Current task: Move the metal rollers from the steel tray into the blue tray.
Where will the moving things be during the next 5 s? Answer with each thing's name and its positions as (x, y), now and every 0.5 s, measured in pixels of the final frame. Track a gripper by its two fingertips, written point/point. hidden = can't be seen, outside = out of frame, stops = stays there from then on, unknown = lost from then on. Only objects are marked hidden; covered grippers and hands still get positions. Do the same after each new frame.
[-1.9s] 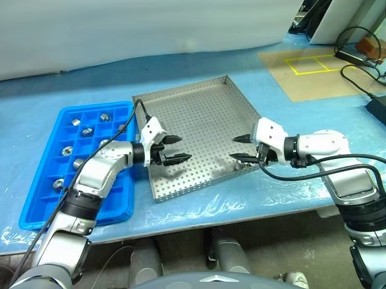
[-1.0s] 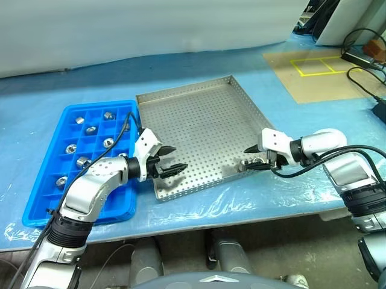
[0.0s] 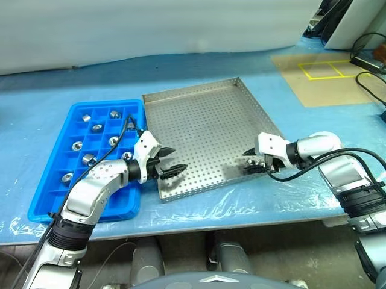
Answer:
perforated steel tray: (210, 136) (215, 140) (215, 142) (213, 143) (212, 143) (211, 143) (210, 143) (209, 143) stops
metal roller: (251, 165) (256, 170) (257, 172) (256, 169) (260, 169) (262, 168) (261, 167) (260, 168) (259, 168) (254, 167) (249, 165)
left gripper: (176, 150)/(188, 166) (175, 148)/(188, 164) (176, 149)/(189, 165) (175, 152)/(188, 167) (175, 153)/(187, 169) (175, 153)/(188, 169) (177, 153)/(189, 170) (184, 157)/(197, 173) (190, 161)/(205, 177) (189, 159)/(203, 175) (184, 156)/(198, 172)
right gripper: (242, 155)/(244, 169) (247, 155)/(248, 176) (249, 153)/(251, 178) (246, 151)/(247, 177) (245, 139)/(243, 166) (251, 132)/(248, 157) (264, 129)/(260, 155) (264, 135)/(263, 161) (264, 142)/(265, 167) (256, 144)/(259, 170) (246, 146)/(250, 172)

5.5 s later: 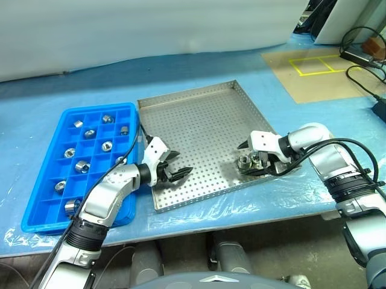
perforated steel tray: (206, 143) (207, 143) (206, 143) (206, 143) (209, 143) (211, 143) stops
metal roller: (244, 163) (243, 163) (241, 163) (239, 163) (225, 148) (211, 135) (210, 147) (207, 156) (206, 156) (206, 151) (206, 148)
metal roller: (255, 159) (254, 160) (252, 162) (250, 164) (238, 150) (224, 138) (225, 151) (222, 159) (220, 159) (219, 157) (218, 155)
left gripper: (180, 153)/(193, 168) (182, 150)/(196, 165) (185, 147)/(199, 162) (187, 144)/(202, 159) (188, 139)/(200, 157) (189, 133)/(197, 154) (197, 135)/(200, 160) (203, 139)/(204, 165) (208, 140)/(208, 163) (208, 141)/(208, 159) (208, 142)/(207, 156)
right gripper: (237, 148)/(241, 173) (239, 151)/(242, 172) (240, 154)/(241, 170) (241, 157)/(239, 168) (227, 143)/(226, 155) (213, 132)/(210, 145) (213, 142)/(210, 157) (210, 150)/(209, 166) (208, 150)/(206, 167) (208, 147)/(205, 164) (209, 145)/(204, 162)

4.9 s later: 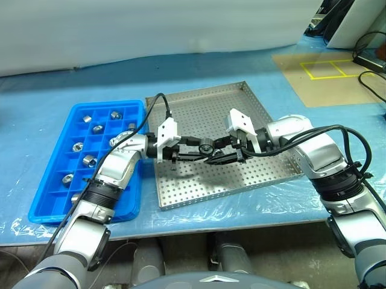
perforated steel tray: (214, 143) (215, 144) (215, 144) (213, 145) (211, 146) (212, 146) (224, 145) (238, 147) (239, 148) (238, 148) (233, 147)
metal roller: (206, 148) (214, 138) (224, 126) (222, 103) (208, 98) (208, 97) (221, 98) (237, 100) (238, 100) (238, 100) (231, 99)
metal roller: (218, 155) (225, 156) (234, 157) (228, 176) (222, 164) (183, 143) (136, 150) (127, 166) (133, 175) (136, 184) (132, 187)
left gripper: (208, 142)/(207, 156) (211, 135)/(211, 145) (215, 125)/(216, 131) (202, 89)/(208, 93) (197, 101)/(203, 106) (152, 111)/(158, 118) (99, 119)/(108, 126) (79, 133)/(90, 140) (88, 126)/(99, 132) (101, 115)/(110, 122) (120, 117)/(128, 124)
right gripper: (209, 145)/(204, 162) (215, 147)/(212, 163) (223, 150)/(222, 164) (215, 170)/(215, 183) (210, 158)/(209, 170) (172, 137)/(170, 148) (122, 145)/(121, 159) (113, 163)/(112, 177) (120, 170)/(119, 184) (131, 143)/(127, 162) (169, 150)/(166, 165)

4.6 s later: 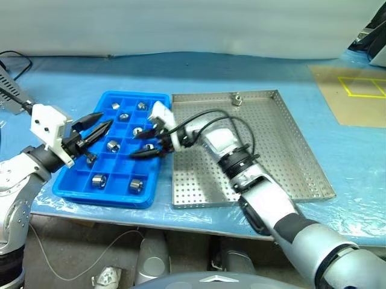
perforated steel tray: (238, 148) (231, 147) (225, 146) (222, 145) (223, 145) (222, 146) (222, 149) (212, 139) (214, 136) (215, 134) (218, 143)
metal roller: (238, 100) (230, 99) (222, 98) (219, 98) (220, 98) (219, 98) (219, 101) (215, 96) (217, 94) (220, 92) (224, 99)
metal roller: (136, 186) (132, 188) (127, 189) (124, 190) (126, 189) (125, 190) (124, 190) (122, 190) (124, 189) stops
left gripper: (103, 113)/(113, 120) (124, 118)/(132, 125) (145, 123)/(151, 130) (154, 124)/(160, 131) (155, 123)/(161, 130) (155, 122)/(162, 129) (156, 121)/(163, 128) (157, 119)/(165, 126) (159, 119)/(166, 126) stops
right gripper: (134, 136)/(128, 156) (178, 153)/(175, 167) (223, 170)/(222, 178) (232, 182)/(233, 189) (226, 181)/(228, 188) (226, 186)/(230, 194) (221, 194)/(224, 201) (201, 177)/(204, 184) (209, 175)/(212, 181) (217, 174)/(219, 178) (221, 189)/(225, 194)

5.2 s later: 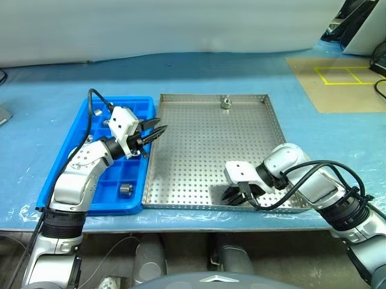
perforated steel tray: (220, 150) (223, 157) (222, 159) (223, 160) (220, 160) (222, 160) (217, 160) stops
metal roller: (226, 104) (229, 108) (228, 110) (229, 111) (226, 111) (227, 110) (223, 109) (223, 109) (222, 109) (221, 108) (218, 108)
left gripper: (161, 119)/(168, 126) (160, 119)/(168, 126) (160, 119)/(166, 125) (161, 118)/(168, 125) (163, 118)/(169, 125) (164, 117)/(171, 123) (169, 117)/(176, 124) (169, 119)/(176, 126) (170, 120)/(177, 127) stops
right gripper: (221, 199)/(227, 205) (231, 209)/(236, 216) (229, 211)/(234, 219) (230, 214)/(234, 222) (221, 195)/(225, 202) (212, 135)/(214, 141) (222, 100)/(231, 103) (212, 104)/(226, 105) (210, 104)/(226, 105) (211, 105)/(225, 106) (215, 104)/(225, 106)

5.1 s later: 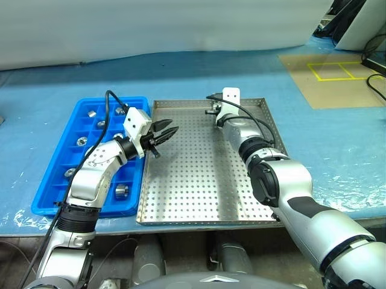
right gripper: (216, 104)/(224, 107) (215, 104)/(224, 106) (211, 106)/(220, 104) (211, 108)/(219, 103) (197, 113)/(205, 102) (199, 123)/(201, 112) (203, 121)/(206, 109) (204, 121)/(208, 109) (207, 116)/(214, 108) (208, 111)/(220, 107) (210, 107)/(222, 106)

